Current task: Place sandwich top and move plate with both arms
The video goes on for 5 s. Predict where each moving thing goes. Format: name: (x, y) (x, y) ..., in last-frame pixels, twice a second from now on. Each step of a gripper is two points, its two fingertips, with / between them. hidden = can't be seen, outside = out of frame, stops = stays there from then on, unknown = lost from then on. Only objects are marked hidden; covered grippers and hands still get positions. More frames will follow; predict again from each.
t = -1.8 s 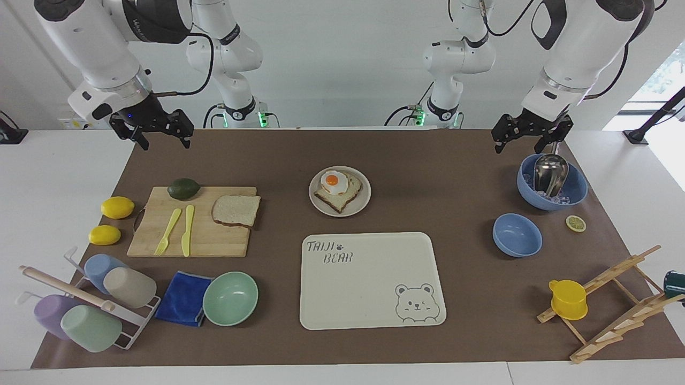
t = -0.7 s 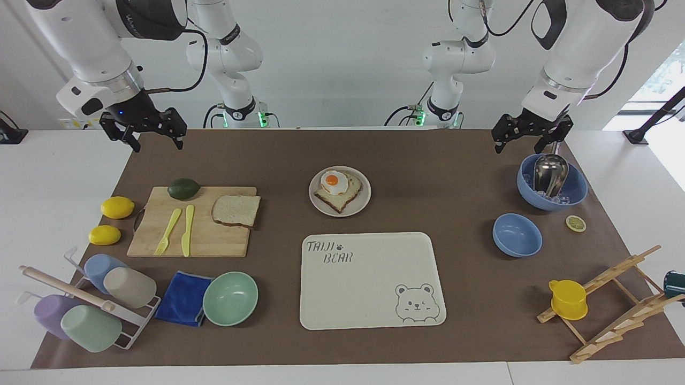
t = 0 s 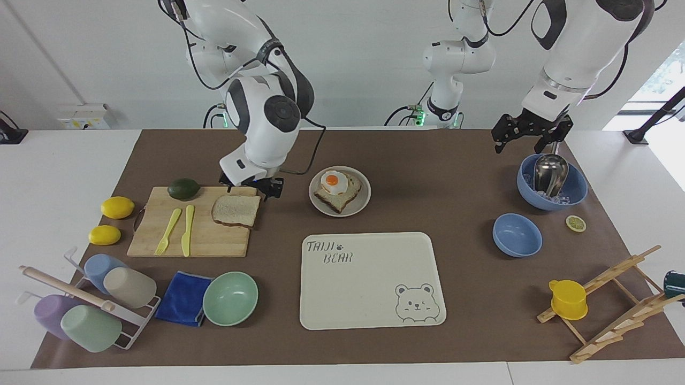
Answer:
plain bread slice: (236, 211) (236, 211) (236, 211) (236, 211) (235, 211) (235, 209) (262, 194) (301, 176) (322, 177) (330, 183) (335, 184)
robot's left gripper: (501, 151)/(537, 151) (501, 151)/(537, 151) (501, 151)/(537, 151) (501, 151)/(537, 151) (501, 151)/(537, 151) (501, 151)/(537, 151) (501, 151)/(538, 151) (504, 151)/(540, 150) (519, 151)/(554, 149) stops
robot's right gripper: (230, 190)/(262, 198) (246, 206)/(274, 215) (245, 207)/(270, 214) (243, 205)/(264, 211) (242, 205)/(261, 211) (250, 206)/(253, 207) (271, 189)/(274, 190) (312, 161)/(314, 162) (334, 168)/(336, 169) (336, 171)/(338, 171) (346, 173)/(350, 174)

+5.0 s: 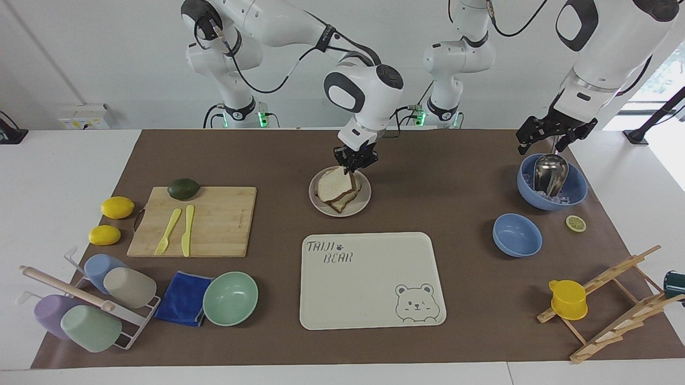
robot's left gripper: (524, 152)/(559, 149) (524, 152)/(559, 149) (512, 159)/(546, 157) (433, 176)/(463, 176) (385, 189)/(414, 191) (372, 195)/(397, 198) (367, 195)/(390, 198) (368, 196)/(388, 198) (365, 197)/(382, 199) (368, 197)/(372, 198) (369, 197)/(370, 197)
robot's right gripper: (346, 173)/(350, 174) (340, 171)/(366, 174) (285, 162)/(318, 168) (236, 170)/(271, 177) (214, 176)/(250, 182) (163, 159)/(200, 163) (163, 144)/(199, 147) (148, 138)/(182, 142) (138, 145)/(174, 146) stops

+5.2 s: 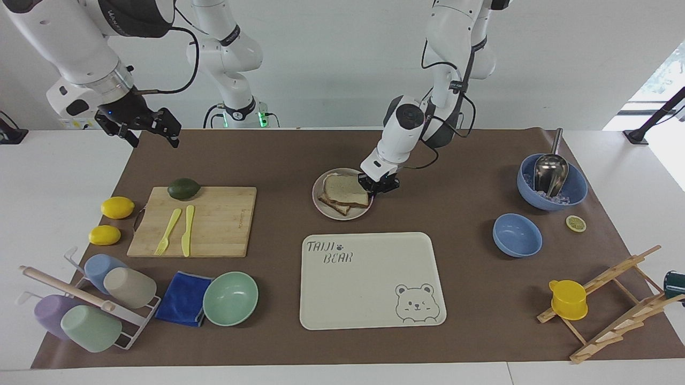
plain bread slice: (347, 190) (358, 194) (371, 225) (375, 267) (377, 274) stops
round beige plate: (344, 195) (355, 198) (367, 229) (370, 273) (372, 280) stops
bread slice with fried egg: (342, 195) (354, 199) (365, 230) (369, 273) (371, 280) stops
robot's left gripper: (370, 197)/(371, 197) (384, 195)/(385, 195) (404, 222)/(405, 222) (404, 265)/(405, 265) (404, 272)/(405, 272) (410, 275)/(432, 271) (445, 265)/(472, 260) (471, 233)/(501, 227) (494, 193)/(527, 188) (492, 154)/(525, 151) (479, 145)/(512, 144)

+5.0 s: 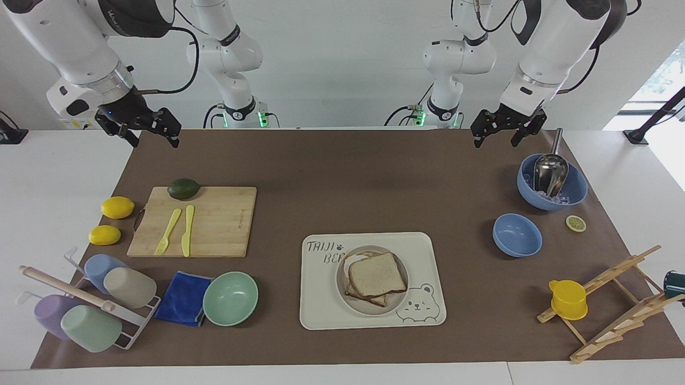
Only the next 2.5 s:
robot's left gripper: (479, 145)/(513, 144) (495, 143)/(532, 141) (491, 149)/(527, 147) stops

